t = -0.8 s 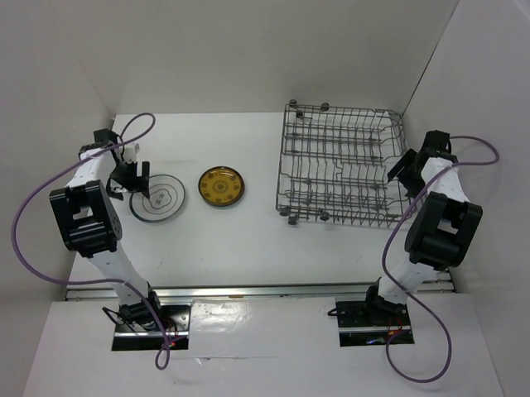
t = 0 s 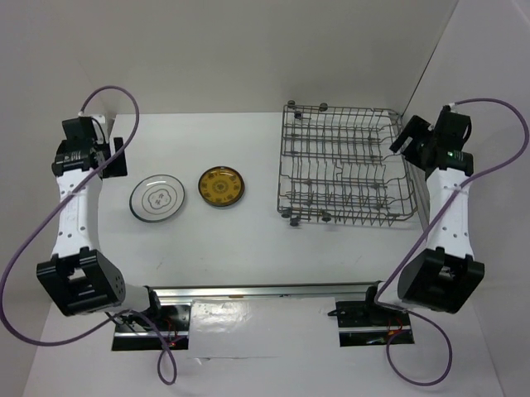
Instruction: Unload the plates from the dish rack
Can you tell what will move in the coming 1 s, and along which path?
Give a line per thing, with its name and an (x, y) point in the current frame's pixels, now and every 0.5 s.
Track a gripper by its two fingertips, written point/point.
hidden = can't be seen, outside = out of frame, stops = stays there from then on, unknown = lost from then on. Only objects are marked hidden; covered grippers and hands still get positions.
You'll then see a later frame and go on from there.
robot's left gripper: (86, 173)/(118, 170) (79, 202)/(114, 200) (76, 229)/(113, 229)
robot's right gripper: (393, 146)/(415, 160) (369, 156)/(394, 169) (365, 179)/(391, 193)

